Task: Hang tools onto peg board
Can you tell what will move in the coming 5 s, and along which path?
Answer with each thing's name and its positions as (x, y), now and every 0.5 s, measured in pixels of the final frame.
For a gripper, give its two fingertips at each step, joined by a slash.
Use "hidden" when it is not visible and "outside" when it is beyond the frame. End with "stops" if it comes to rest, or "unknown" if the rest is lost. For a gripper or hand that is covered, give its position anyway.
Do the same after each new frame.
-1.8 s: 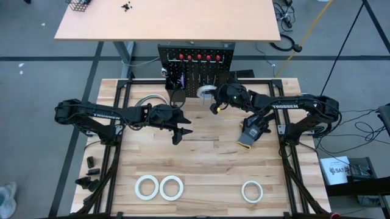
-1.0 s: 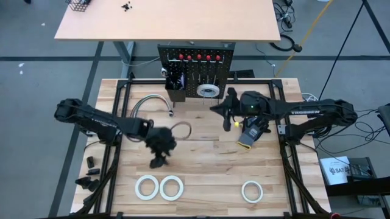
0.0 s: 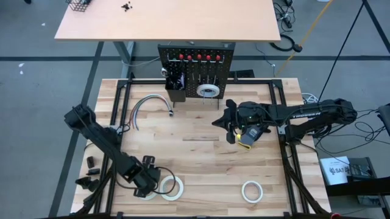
white tape roll: (147, 187) (148, 189) (156, 177) (177, 162) (190, 154) (196, 151) (201, 150) (200, 145) (200, 146) (206, 139) (208, 111)
white tape roll: (172, 188) (172, 188) (178, 188) stops
robot's left gripper: (153, 174)/(151, 184) (153, 177)/(151, 184) (156, 166)/(156, 168) (182, 155)/(181, 157) (195, 150)/(195, 151) (201, 147)/(201, 148) (206, 148)/(206, 149) (206, 146)/(205, 146) (205, 145)/(202, 146) (199, 135)/(196, 136) (193, 124)/(192, 127)
robot's right gripper: (212, 124)/(212, 124) (212, 125)/(212, 125) (212, 125)/(212, 125) (210, 136)/(210, 135) (210, 140)/(207, 132) (213, 146)/(208, 136) (212, 151)/(206, 141) (208, 146)/(204, 139) (206, 143)/(205, 139) (212, 145)/(210, 142) (212, 110)/(212, 108)

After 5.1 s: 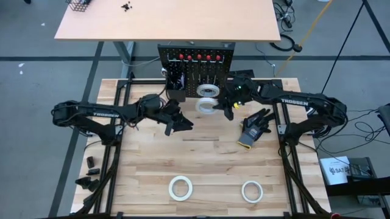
white tape roll: (207, 106) (208, 100) (208, 98) (208, 98) (208, 98) (208, 96) (208, 92) stops
white tape roll: (180, 189) (180, 189) (180, 189) (180, 189) (180, 189) (180, 189) (180, 189) (180, 189) (180, 189) (180, 185) (179, 179)
robot's left gripper: (193, 124)/(192, 128) (194, 126)/(193, 129) (194, 127)/(193, 131) (194, 128)/(193, 132) (194, 127)/(193, 131) (194, 126)/(193, 130) (194, 127)/(193, 131) (178, 155)/(177, 159) (174, 166)/(174, 173) (183, 173)/(183, 179) (180, 175)/(179, 182)
robot's right gripper: (213, 109)/(213, 106) (213, 101)/(213, 99) (213, 103)/(216, 96) (215, 99)/(218, 91) (209, 97)/(209, 97) (209, 96)/(209, 96) (209, 91)/(209, 91) (208, 105)/(208, 105) (211, 127)/(211, 125) (218, 135)/(217, 127) (222, 137)/(222, 129)

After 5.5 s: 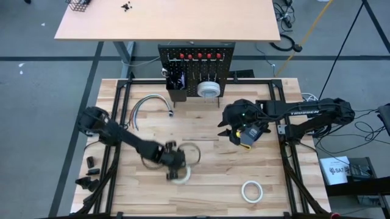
white tape roll: (179, 172) (182, 157) (185, 157) (187, 156) (189, 155) (197, 149) (202, 132) (206, 115) (209, 104) stops
robot's left gripper: (180, 164)/(180, 166) (186, 149)/(186, 151) (193, 149)/(192, 151) (194, 146)/(193, 148) (196, 147)/(195, 149) (190, 135)/(189, 139) (186, 122)/(187, 127) (188, 119)/(189, 124) stops
robot's right gripper: (219, 136)/(219, 128) (210, 147)/(205, 137) (198, 153)/(194, 142) (196, 155)/(192, 146) (195, 153)/(194, 150) (206, 147)/(205, 144) (220, 119)/(221, 116) (216, 111)/(217, 108) (214, 105)/(214, 103) (215, 102)/(216, 99) (215, 102)/(217, 96)

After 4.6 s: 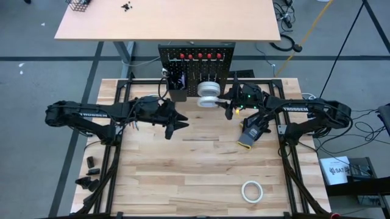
white tape roll: (208, 102) (208, 102) (208, 102) (208, 102) (208, 101) (208, 99) (208, 99) (209, 95) stops
robot's left gripper: (188, 119)/(188, 125) (187, 120)/(188, 125) (186, 120)/(187, 125) (186, 119)/(187, 124) (186, 119)/(187, 124) (186, 119)/(187, 124) (186, 118)/(187, 123) (186, 118)/(187, 123) (186, 118)/(187, 123) (191, 127)/(191, 132) (193, 136)/(192, 141)
robot's right gripper: (215, 103)/(216, 98) (216, 101)/(218, 95) (215, 100)/(215, 100) (209, 99)/(209, 99) (210, 95)/(210, 95) (210, 91)/(210, 91) (208, 99)/(208, 99) (212, 91)/(212, 91) (212, 99)/(212, 99) (232, 160)/(232, 160) (257, 176)/(258, 175)

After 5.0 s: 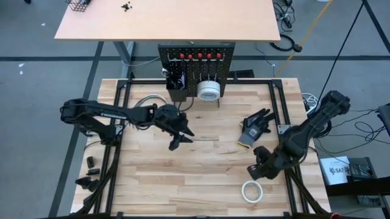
thin white tape roll: (252, 192) (252, 192) (250, 194) (236, 174) (220, 154) (212, 149) (211, 149) (210, 150) (208, 142) (208, 134) (207, 136)
robot's left gripper: (193, 136)/(192, 141) (194, 141)/(193, 147) (200, 135)/(200, 140) (203, 133)/(204, 136) (204, 136)/(206, 138) (205, 146)/(208, 147) (206, 146)/(207, 146) (205, 147)/(206, 148) (202, 141)/(202, 143) (201, 134)/(201, 136) (201, 136)/(200, 139)
robot's right gripper: (257, 176)/(258, 175) (253, 188)/(260, 184) (254, 189)/(258, 185) (243, 174)/(244, 173) (221, 147)/(222, 146) (212, 139)/(213, 138) (214, 138)/(215, 137) (209, 153)/(211, 145) (229, 145)/(229, 135) (223, 139)/(222, 131) (220, 137)/(219, 129)

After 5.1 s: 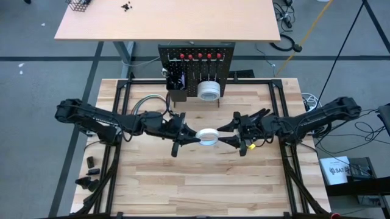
thin white tape roll: (207, 137) (208, 133) (209, 124) (209, 108) (209, 103) (209, 101) stops
robot's left gripper: (201, 136)/(200, 139) (201, 135)/(201, 138) (194, 127)/(195, 134) (192, 127)/(193, 135) (192, 127)/(193, 135) (192, 127)/(193, 135) (192, 128)/(194, 135) (192, 126)/(194, 133) (192, 123)/(194, 131) stops
robot's right gripper: (218, 139)/(218, 131) (216, 138)/(215, 133) (215, 127)/(216, 125) (215, 111)/(216, 109) (214, 105)/(215, 103) (214, 103)/(217, 98) (216, 102)/(219, 95) (217, 100)/(218, 96) (213, 101)/(213, 101) (212, 100)/(212, 100) (214, 92)/(214, 92)

